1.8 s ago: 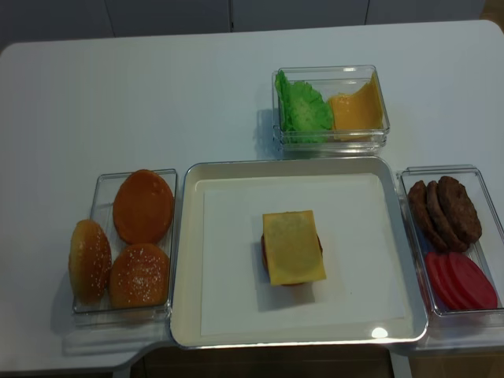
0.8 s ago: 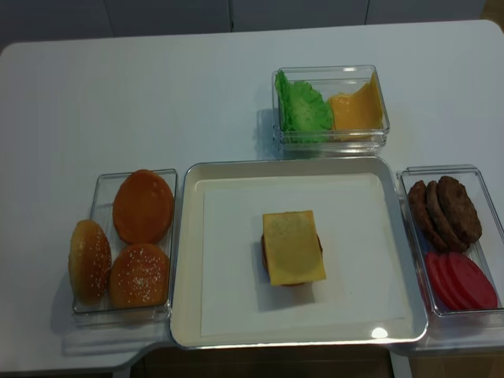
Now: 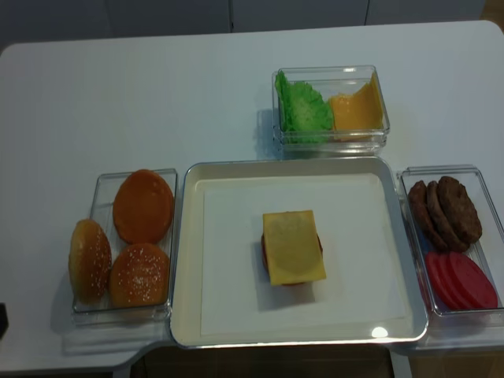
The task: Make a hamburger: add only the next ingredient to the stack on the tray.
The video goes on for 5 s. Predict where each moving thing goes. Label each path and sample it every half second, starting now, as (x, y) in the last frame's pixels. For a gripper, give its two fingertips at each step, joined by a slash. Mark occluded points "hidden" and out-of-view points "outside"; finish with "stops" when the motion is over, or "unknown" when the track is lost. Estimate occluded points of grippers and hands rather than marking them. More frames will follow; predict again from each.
sesame top bun: (90, 261) (90, 261) (90, 261) (90, 261) (89, 262) (88, 263) (90, 262) (93, 254) (119, 230) (174, 193) (250, 195)
black robot gripper: outside (56, 240)/(41, 249) (72, 239)/(52, 247) (88, 237)/(63, 245) (96, 239)/(68, 247) (95, 244)/(70, 250) (96, 246)/(74, 250) (99, 241)/(76, 245) (121, 217)/(100, 223) (171, 179)/(151, 188) (244, 178)/(225, 192)

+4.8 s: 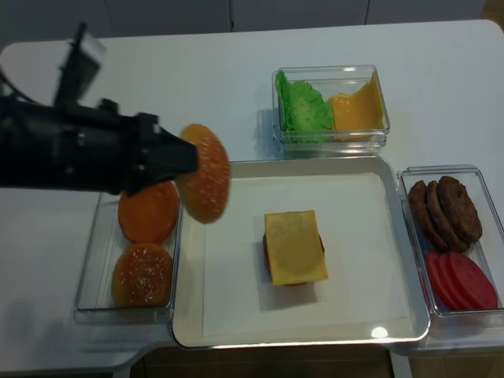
sesame top bun: (202, 173) (265, 201) (288, 213) (295, 219) (299, 224) (300, 226) (304, 229) (300, 226) (298, 228) (297, 231) (295, 233)
black robot gripper: (196, 159)/(178, 170) (259, 183)/(240, 199) (281, 193)/(264, 209) (287, 199)/(271, 216) (291, 203)/(274, 221) (293, 205)/(276, 223) (296, 207)/(280, 225) (290, 204)/(275, 222) (289, 206)/(273, 224) (288, 209)/(272, 226) (287, 211)/(271, 228)

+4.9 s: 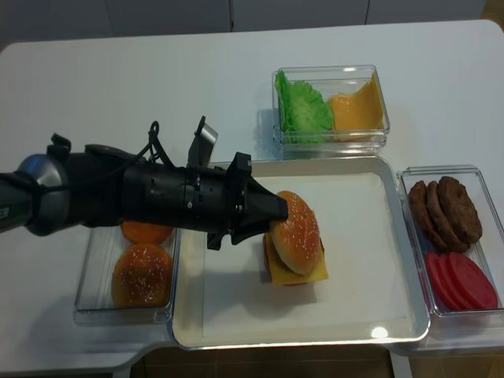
sesame top bun: (295, 232) (294, 234) (294, 236) (291, 237) (292, 237) (292, 238) (292, 242) (292, 245) stops
black robot gripper: (287, 210)/(271, 228) (287, 211)/(270, 230) (289, 209)/(269, 235) (289, 206)/(266, 235) (291, 208)/(268, 235) (293, 211)/(270, 235) (290, 216)/(269, 237) (288, 222)/(269, 240) (286, 216)/(266, 232) (253, 214)/(232, 227) (184, 242)/(159, 253)

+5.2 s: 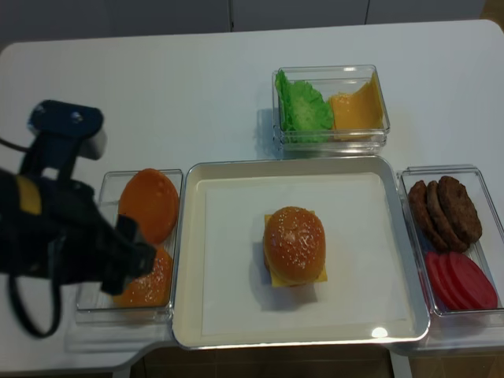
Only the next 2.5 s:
black robot gripper: (154, 258)/(126, 268) (72, 295)/(39, 306) outside outside outside outside

